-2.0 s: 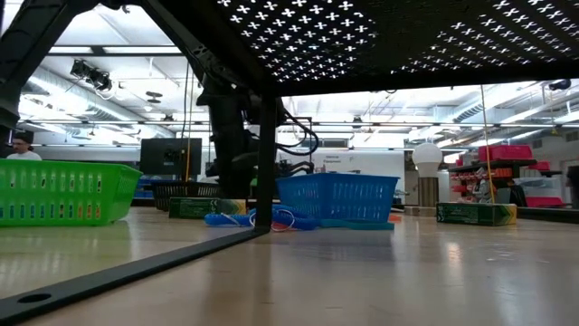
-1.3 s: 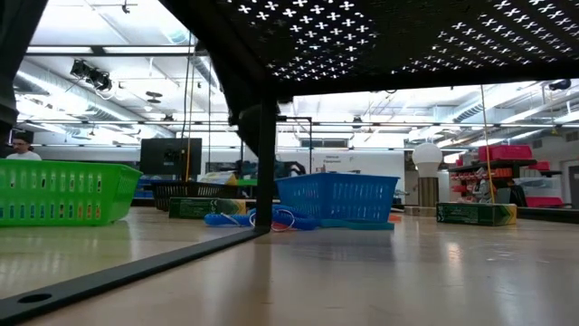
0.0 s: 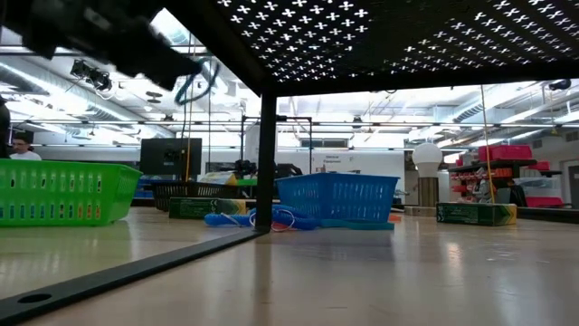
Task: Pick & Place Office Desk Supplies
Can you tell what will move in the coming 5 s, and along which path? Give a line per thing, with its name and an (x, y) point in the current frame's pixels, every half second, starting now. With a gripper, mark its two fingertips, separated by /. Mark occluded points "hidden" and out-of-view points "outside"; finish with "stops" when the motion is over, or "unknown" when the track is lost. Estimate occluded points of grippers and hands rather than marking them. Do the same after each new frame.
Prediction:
teal and black strap: (198, 80) (110, 120) hidden hidden hidden hidden hidden hidden hidden hidden hidden
green and yellow crayon box: (207, 208) (207, 208) (207, 208) (207, 208) (207, 208) (207, 208) (207, 208) (207, 208) (211, 208) (218, 208) (222, 208)
robot's left gripper: (198, 68)/(198, 68) (110, 109)/(110, 109) (62, 180)/(62, 180) (65, 175)/(49, 163) (57, 187)/(29, 172) (85, 156)/(64, 141) (145, 154)/(147, 146) (192, 180)/(203, 174) (189, 191)/(200, 188) (192, 205)/(204, 202) (203, 213)/(208, 210)
robot's right gripper: (339, 64)/(335, 71) (336, 59)/(332, 67) (335, 58)/(333, 68) (338, 65)/(336, 73) (339, 67)/(337, 75) (340, 67)/(337, 75) (342, 69)/(338, 77) (348, 84)/(346, 88) (352, 89)/(349, 92) stops

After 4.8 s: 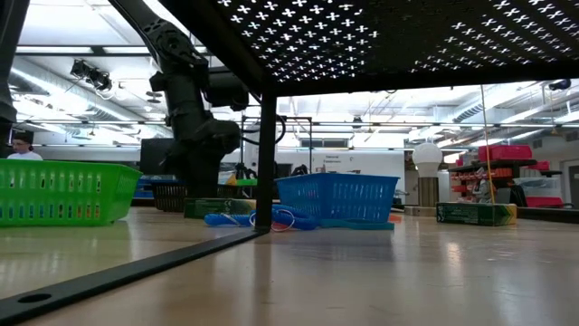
green and yellow crayon box: (222, 208) (223, 208) (213, 208) (210, 208) (213, 208) (225, 208) (229, 208) (226, 206) (228, 193) (230, 158) (231, 113)
robot's left gripper: (201, 207)/(211, 202) (206, 213)/(207, 213) (208, 189)/(208, 189) (219, 180)/(221, 179) (212, 207)/(220, 199) (223, 226)/(230, 220) (227, 215)/(228, 214) (231, 194)/(231, 194) (237, 179)/(237, 179) (238, 138)/(238, 138) (225, 113)/(225, 113)

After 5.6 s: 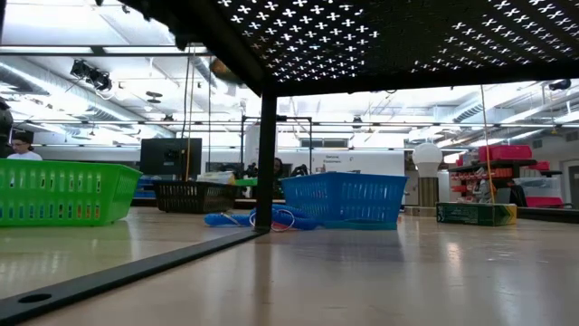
green and yellow crayon box: (232, 60) hidden hidden (199, 94) (199, 125) (205, 154) (213, 173) (209, 179) (205, 183) stops
robot's left gripper: (233, 41)/(233, 41) outside (193, 26)/(193, 26) (181, 90)/(181, 90) (182, 117)/(182, 117) (189, 144)/(189, 144) (199, 163)/(199, 163) (194, 171)/(195, 170) (202, 149)/(211, 144) (225, 109)/(226, 102) (250, 88)/(250, 82)
robot's right gripper: (354, 87)/(348, 89) (354, 86)/(348, 89) (350, 82)/(344, 85) (347, 79)/(342, 82) (346, 78)/(342, 81) (346, 78)/(342, 81) (346, 78)/(342, 81) (346, 78)/(342, 81) (347, 79)/(342, 82) (347, 79)/(342, 82) (402, 121)/(395, 126)

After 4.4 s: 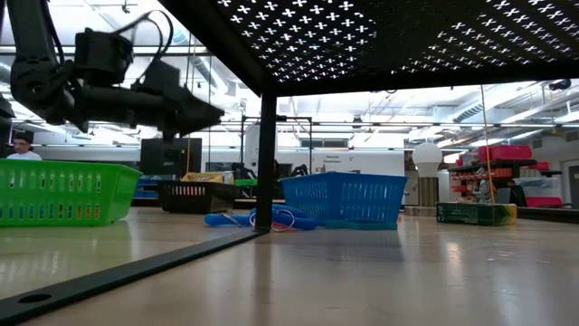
green and yellow crayon box: (476, 214) (476, 214) (476, 214) (476, 214) (476, 214) (475, 214) (472, 214) (469, 214) (451, 197) (423, 169) (400, 140)
robot's left gripper: (221, 121)/(225, 113) (248, 91)/(248, 86) (251, 86)/(250, 80) (250, 93)/(249, 89) (250, 94)/(249, 89) (250, 96)/(249, 91) (250, 96)/(249, 92) (250, 96)/(249, 92) (250, 97)/(249, 93) (250, 93)/(250, 88) (259, 84)/(257, 72)
robot's right gripper: (347, 79)/(343, 82) (385, 110)/(378, 115) (470, 148)/(468, 149) (466, 146)/(473, 154) (507, 187)/(515, 194) (489, 193)/(503, 201) (485, 203)/(500, 212) (484, 212)/(490, 218) (464, 199)/(464, 199) (434, 157)/(434, 157) (410, 125)/(410, 125)

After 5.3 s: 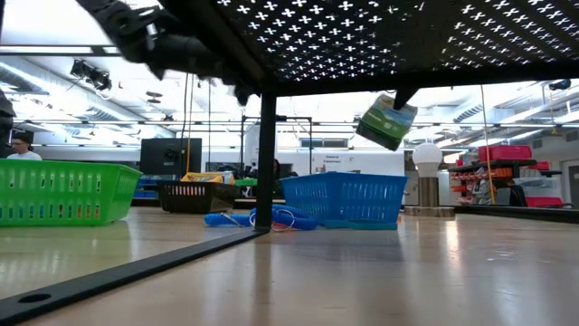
green and yellow crayon box: (387, 121) (384, 120) (381, 117) (381, 120) (378, 117) (370, 115) (367, 115) (364, 111) (347, 104) (279, 96) (226, 125)
robot's left gripper: (289, 80)/(288, 64) (346, 98)/(350, 81) (365, 101)/(370, 84) (359, 117)/(366, 102) (359, 111)/(365, 95) (363, 112)/(369, 96) (364, 110)/(368, 103) (365, 108)/(368, 102) (354, 100)/(356, 96) (272, 85)/(273, 81) (208, 125)/(209, 121)
robot's right gripper: (399, 107)/(399, 107) (394, 102)/(394, 102) (390, 100)/(390, 100) (390, 100)/(390, 100) (387, 99)/(387, 99) (381, 96)/(381, 96) (376, 94)/(376, 94) (375, 94)/(375, 91) (368, 65)/(371, 64) (364, 13)/(363, 24) outside

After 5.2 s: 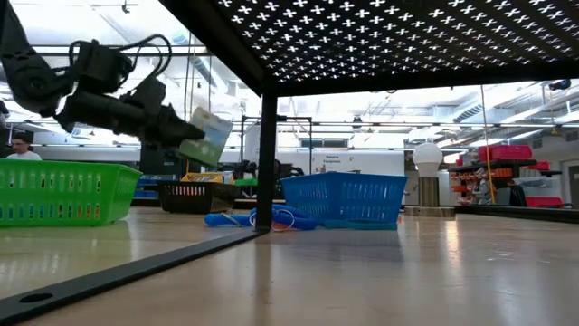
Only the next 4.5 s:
green and yellow crayon box: (205, 183) (205, 183) (204, 185) hidden hidden hidden hidden (194, 185) stops
green and yellow crayon box: (205, 137) (203, 156) (203, 163) (200, 167) (197, 171) stops
robot's left gripper: (202, 139)/(204, 135) (199, 165)/(201, 160) (191, 181)/(195, 176) (187, 184)/(192, 180) (185, 184)/(197, 172) (190, 174)/(201, 163) (186, 172)/(199, 164) (186, 151)/(200, 144) (214, 89)/(209, 73) (193, 90)/(169, 65)
robot's right gripper: outside outside outside outside outside outside outside outside (369, 5)/(360, 29) (368, 27)/(359, 47)

